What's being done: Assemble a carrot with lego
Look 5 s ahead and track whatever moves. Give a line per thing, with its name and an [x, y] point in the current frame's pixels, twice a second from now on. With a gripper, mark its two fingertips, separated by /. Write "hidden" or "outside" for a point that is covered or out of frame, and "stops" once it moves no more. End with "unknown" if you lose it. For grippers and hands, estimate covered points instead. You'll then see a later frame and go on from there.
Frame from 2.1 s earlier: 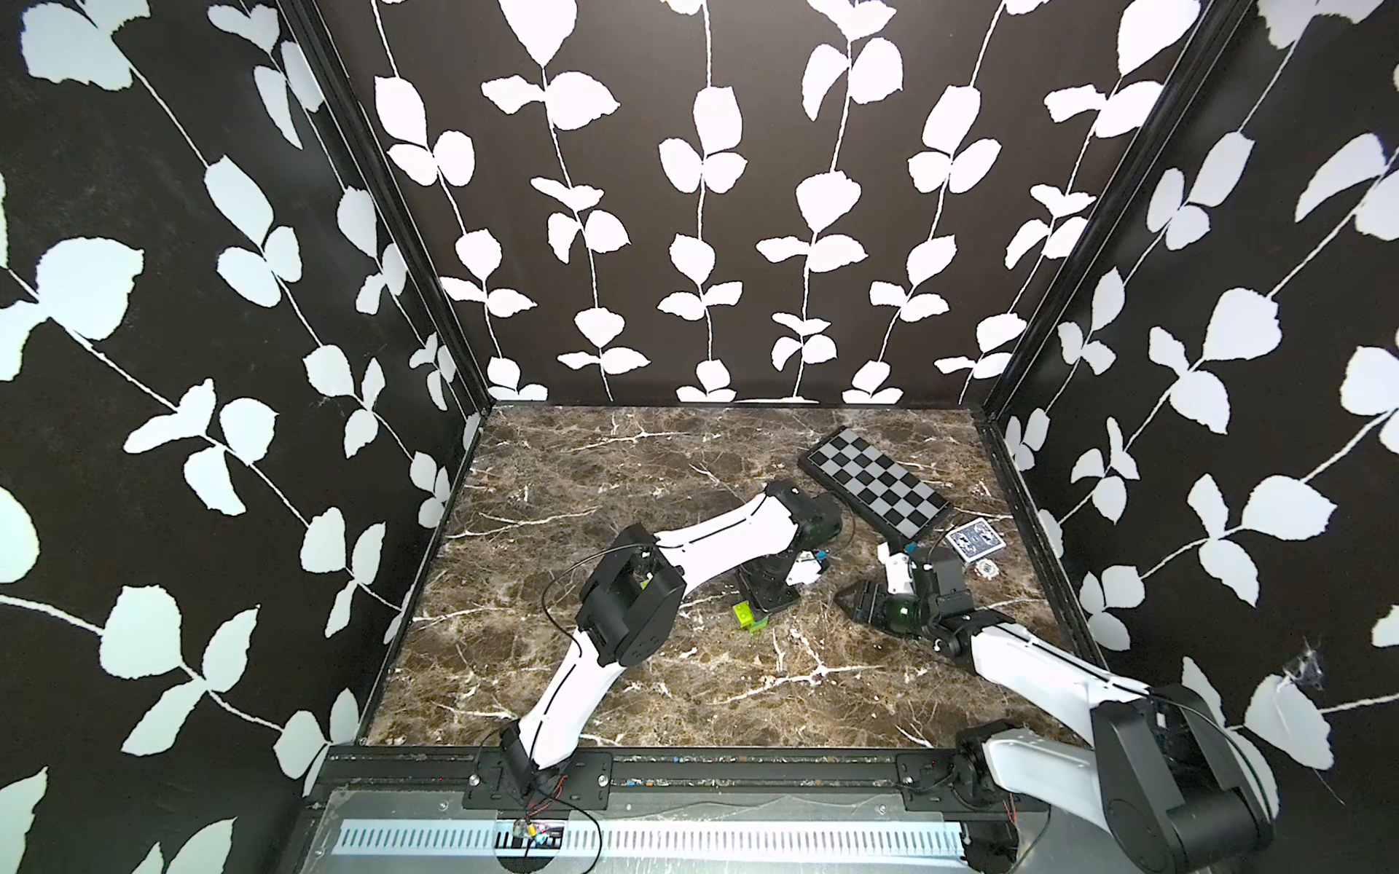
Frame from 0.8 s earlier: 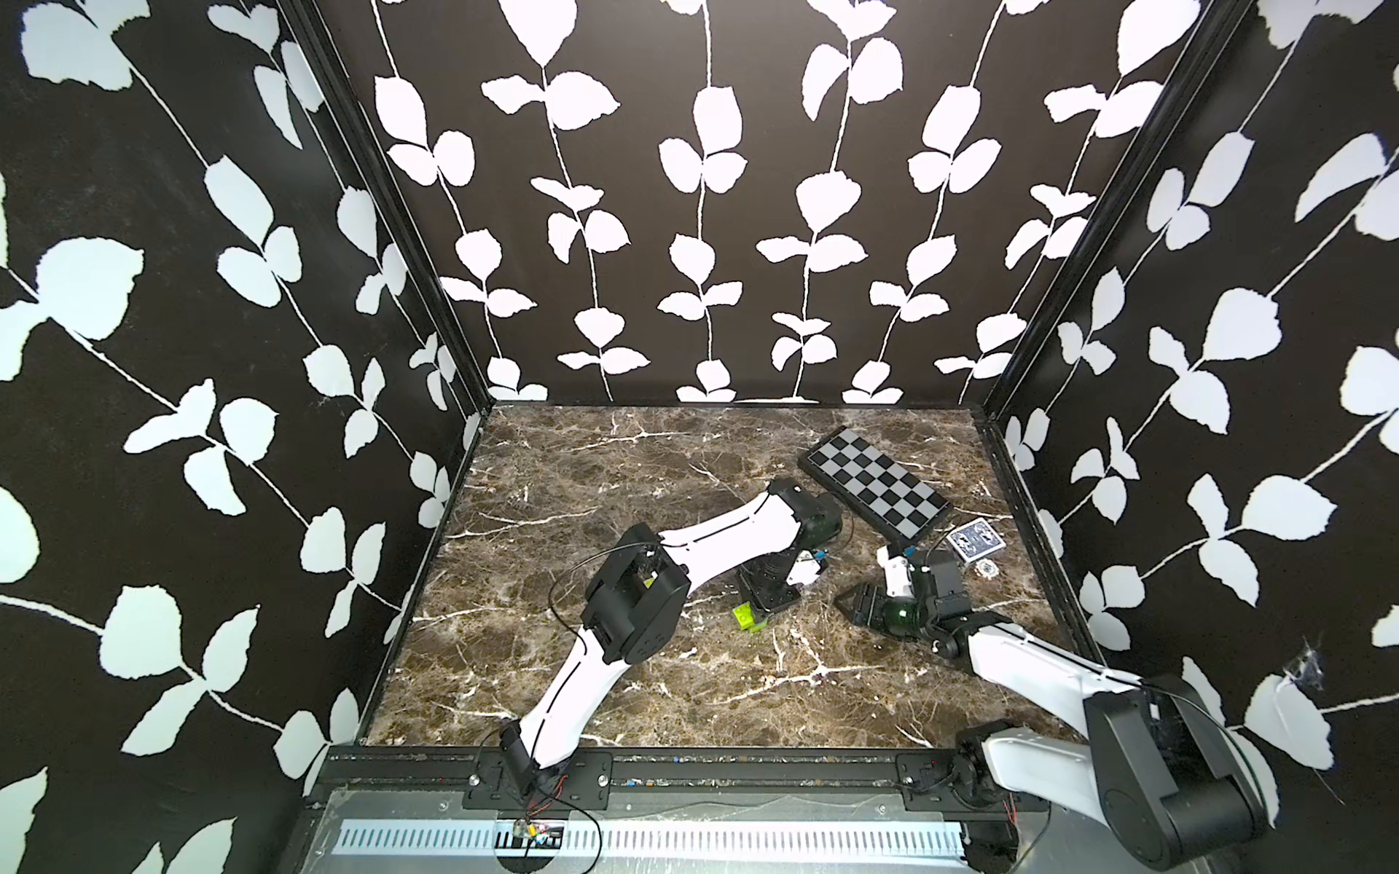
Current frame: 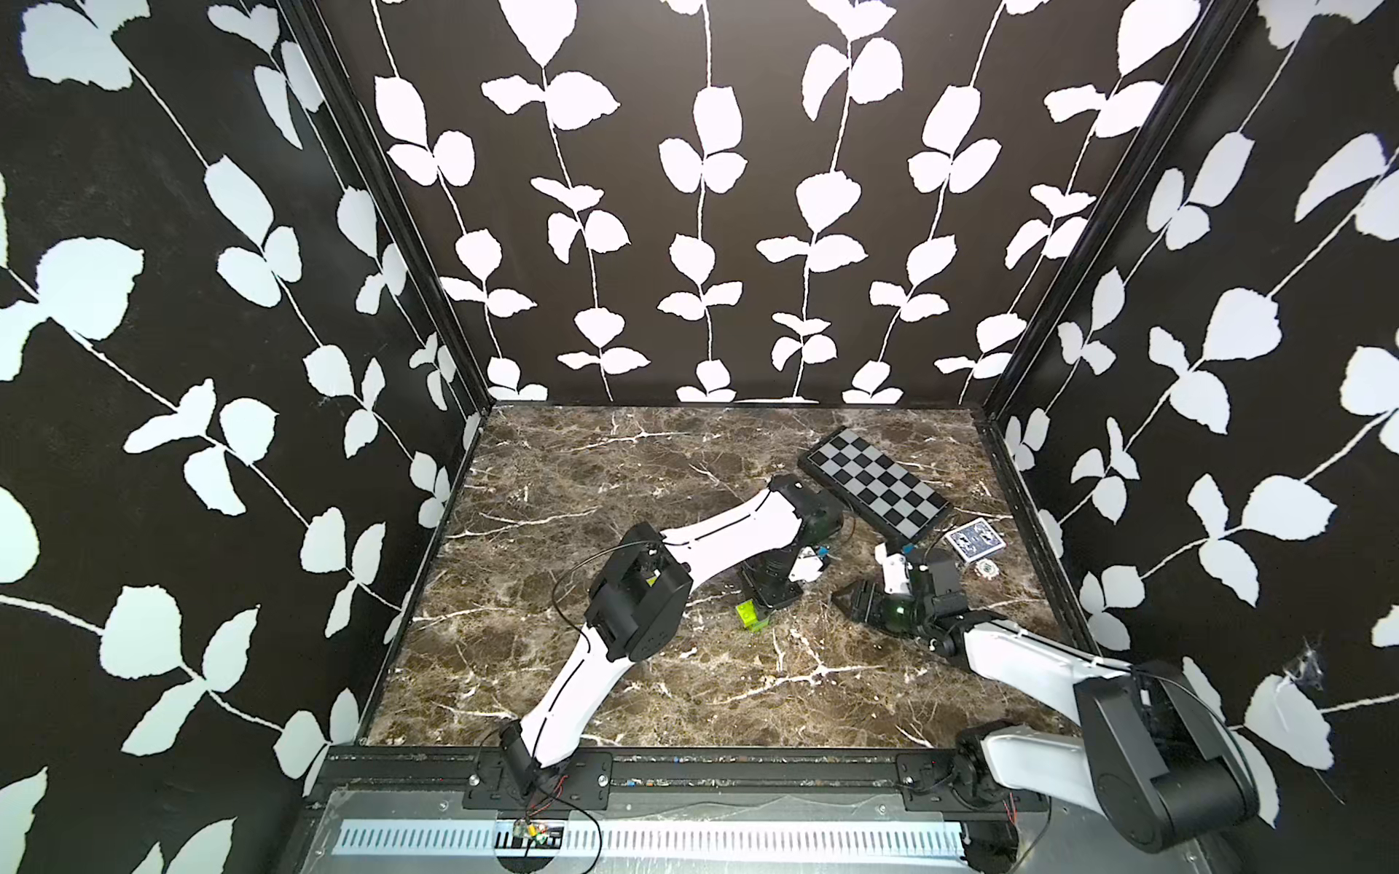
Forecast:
robot's right gripper: [833, 597]/[857, 607] [833, 597]/[857, 607] [834, 598]/[857, 608] [834, 598]/[857, 608] [832, 595]/[855, 605] [831, 594]/[854, 604] [811, 607]/[830, 612] [779, 612]/[790, 614] [772, 609]/[781, 611] [760, 614]/[768, 615] [759, 615]/[767, 617]

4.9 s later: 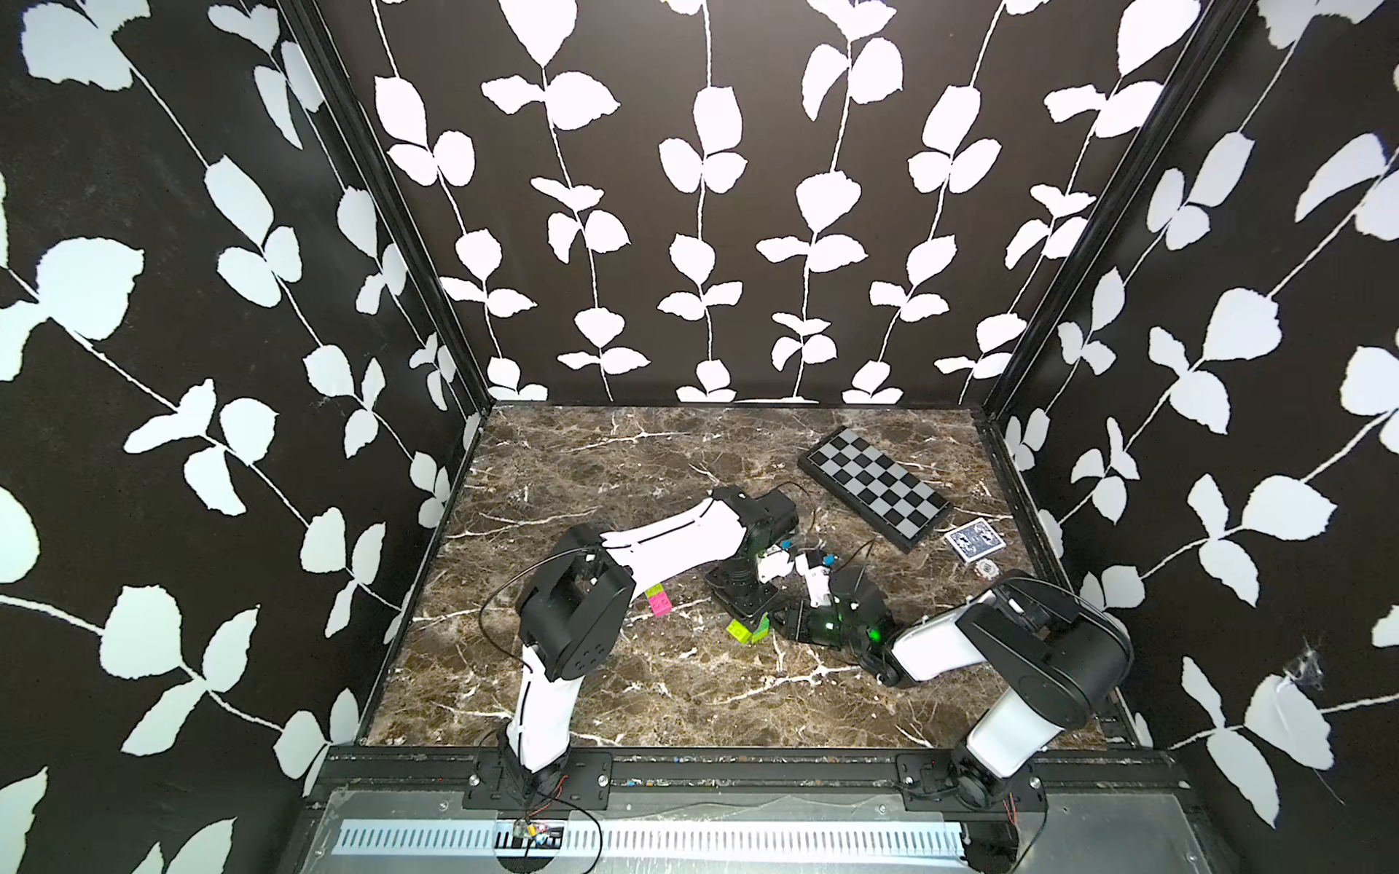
robot's left gripper: [739, 616]/[751, 626] [730, 605]/[742, 617] [719, 597]/[726, 612] [728, 599]/[726, 616] [728, 602]/[725, 618] [729, 602]/[726, 618] [729, 602]/[728, 618] [732, 602]/[732, 618] stops
robot's right gripper: [760, 614]/[768, 616] [768, 614]/[779, 615] [818, 589]/[837, 591] [851, 583]/[869, 590] stops

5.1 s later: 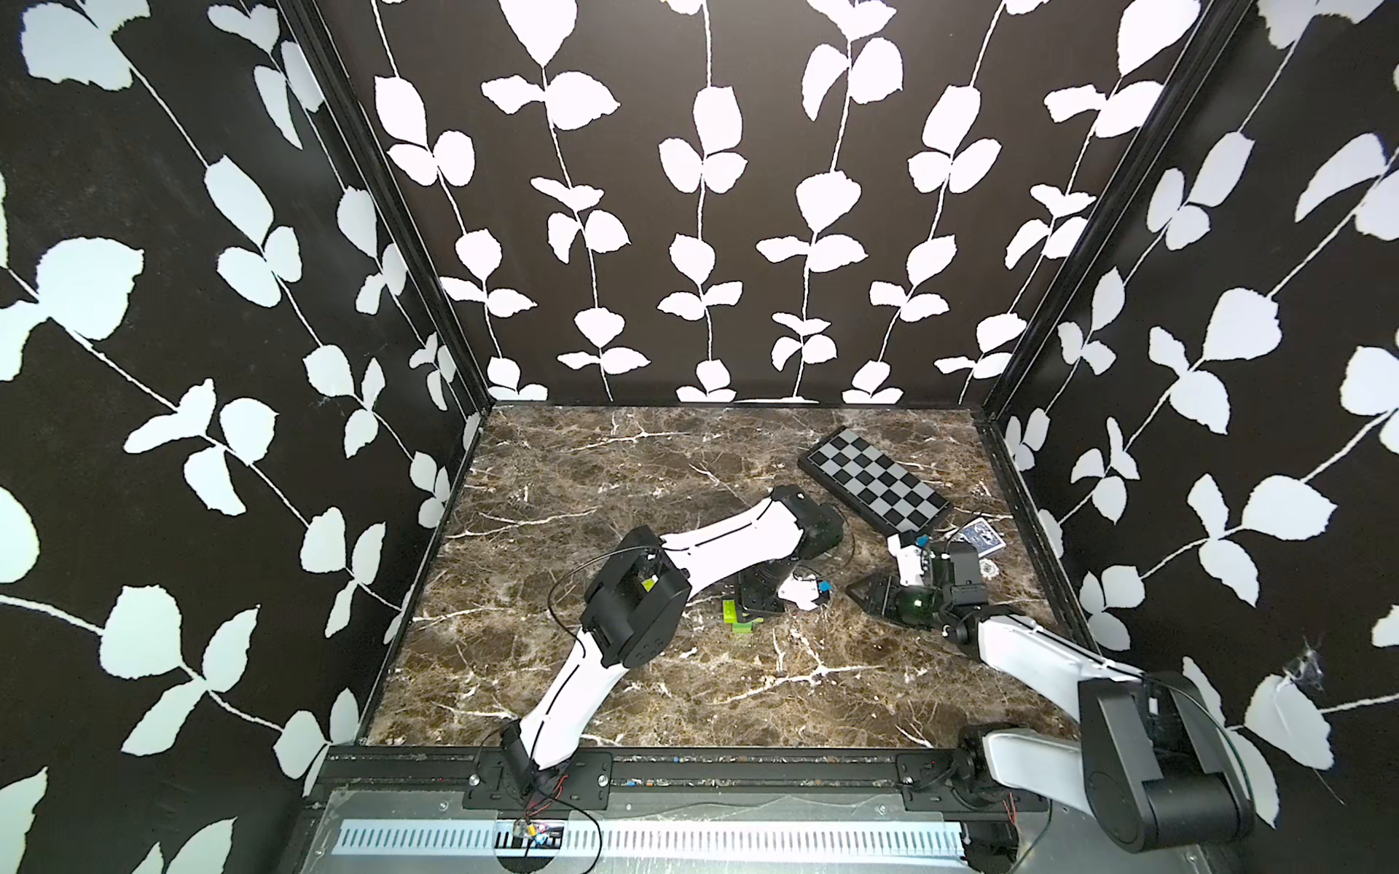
dark green lego brick: hidden hidden hidden hidden hidden [769, 542] [769, 542] [769, 542] [764, 539] [757, 537] [753, 568]
robot's left gripper: [739, 602]/[740, 618] [739, 604]/[739, 620] [724, 613]/[726, 629] [727, 609]/[729, 625] [760, 578]/[766, 612] [745, 548]/[755, 569] [740, 548]/[750, 570] [744, 528]/[755, 552] [764, 525]/[769, 546] [763, 541]/[764, 554] [749, 574]/[746, 590]

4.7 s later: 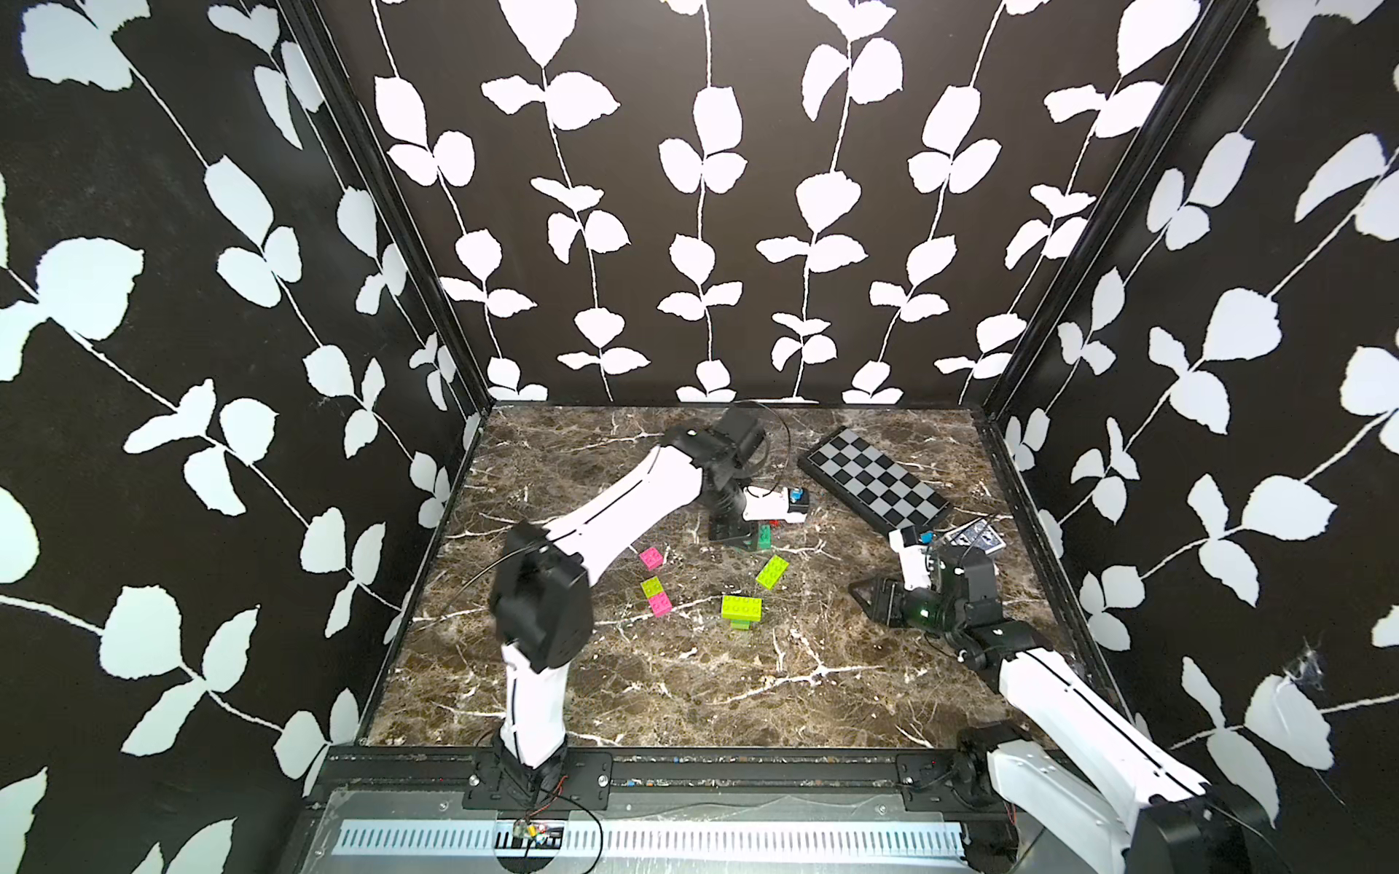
dark green lego brick: [754, 535] [752, 590] [750, 597] [746, 600] stops
robot's left gripper: [754, 532]/[754, 548] [751, 586]/[748, 601] [748, 589]/[745, 605] [745, 595]/[743, 610] stops

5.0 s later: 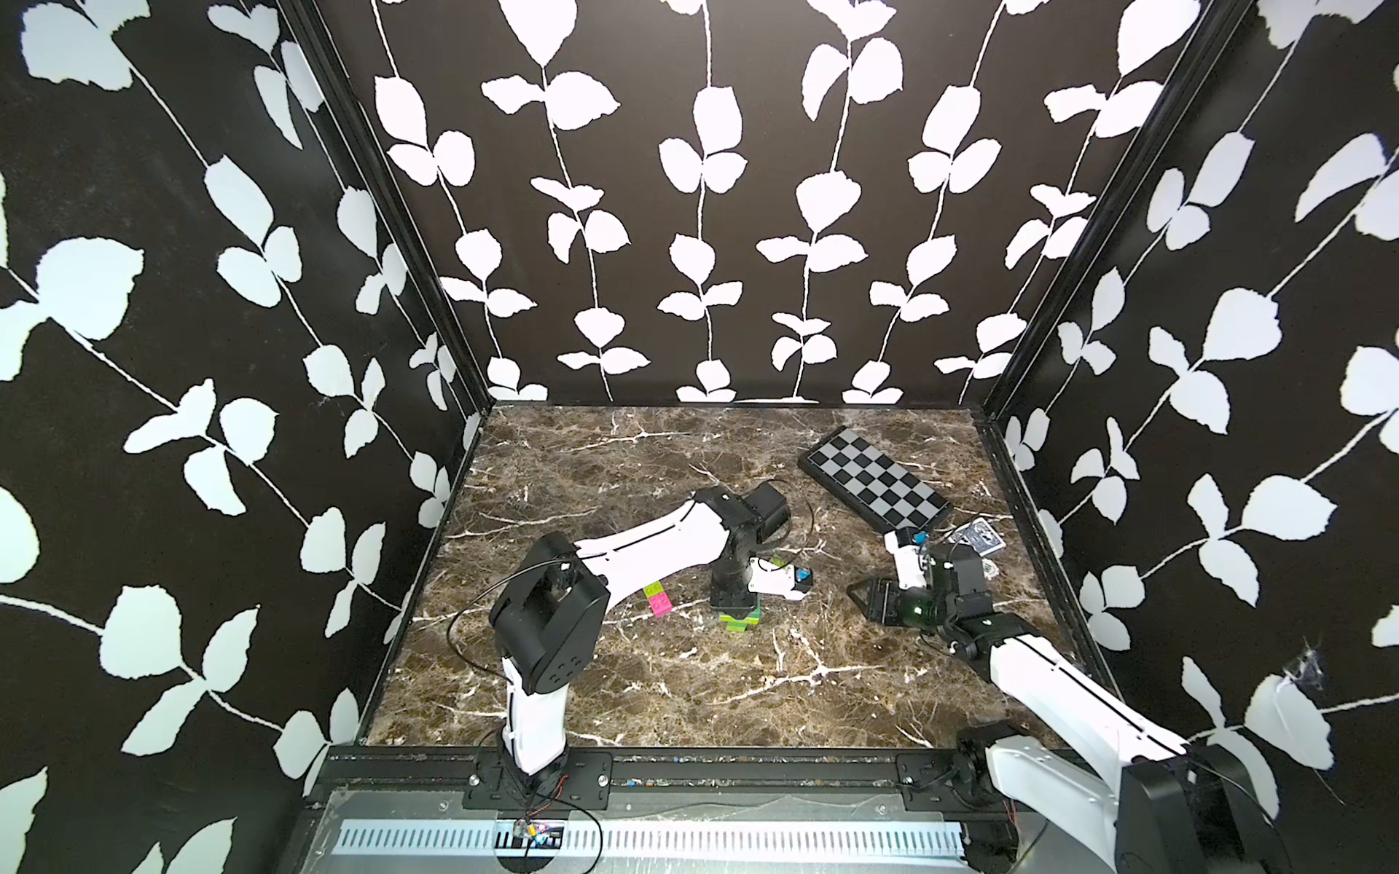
robot's left gripper: [739, 597]/[739, 613] [740, 595]/[739, 611] [738, 599]/[737, 615] [738, 599]/[737, 615] [734, 601]/[733, 618] [733, 605]/[733, 621] [732, 605]/[731, 621] [732, 604]/[732, 621] [726, 601]/[729, 632] [710, 529]/[731, 551] [692, 516]/[718, 533]
robot's right gripper: [848, 590]/[869, 592] [848, 590]/[869, 592] [848, 589]/[870, 591] [849, 588]/[871, 589] [849, 588]/[871, 590] [848, 590]/[870, 591] [847, 589]/[868, 591] [847, 589]/[868, 591] [843, 589]/[865, 591] [782, 540]/[815, 533] [762, 517]/[791, 508]

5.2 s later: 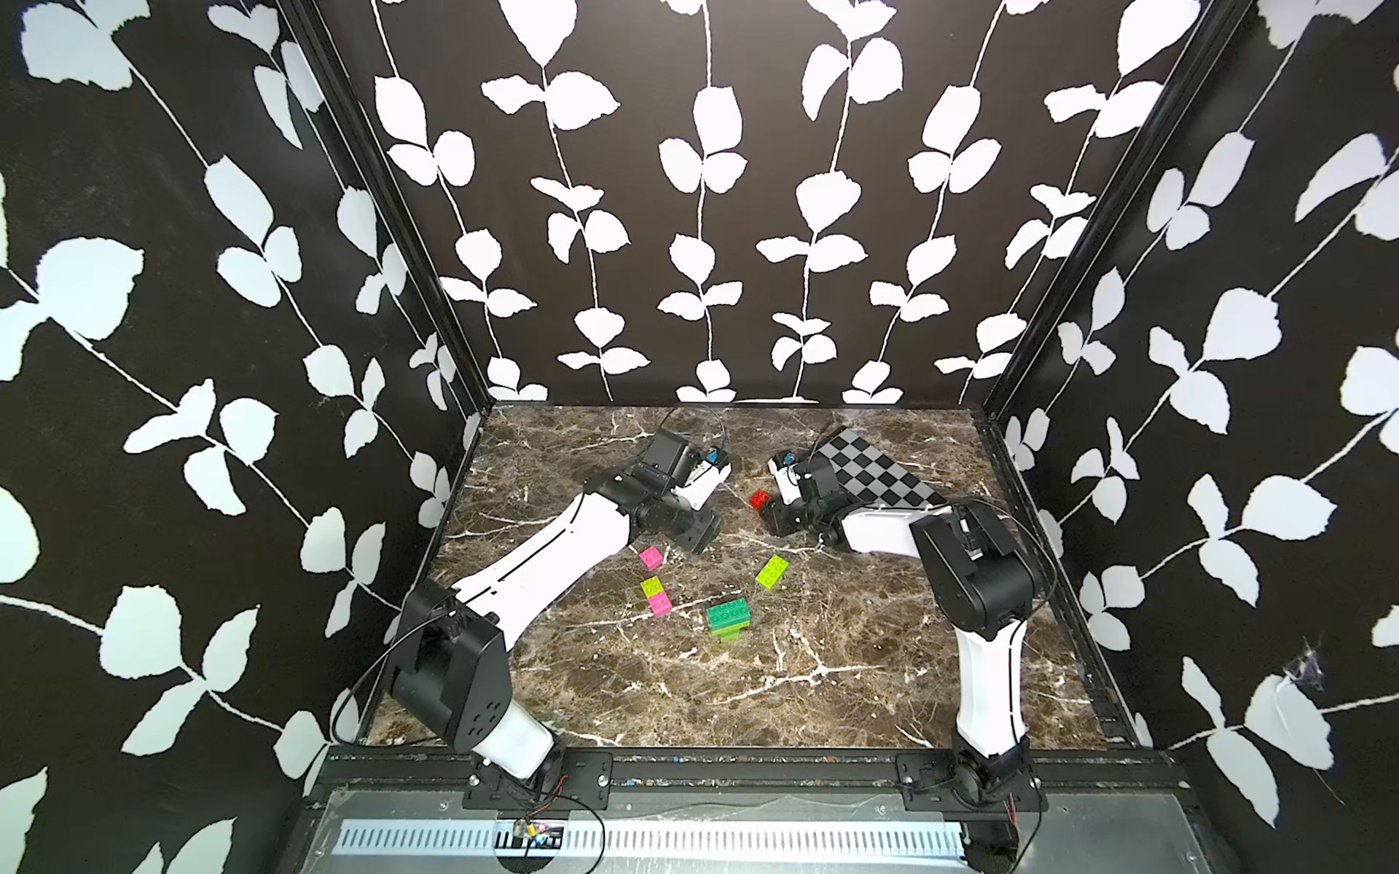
red lego brick: [765, 505] [763, 527] [760, 550] [748, 576] [729, 599] stops
robot's left gripper: [690, 514]/[716, 532] [685, 522]/[710, 539] [629, 520]/[659, 529] [609, 512]/[640, 519] [611, 513]/[641, 519] [616, 516]/[645, 522] stops
robot's right gripper: [758, 511]/[783, 502] [757, 503]/[769, 498] [765, 519]/[771, 504] [738, 597]/[734, 579] [729, 616]/[724, 599] stops

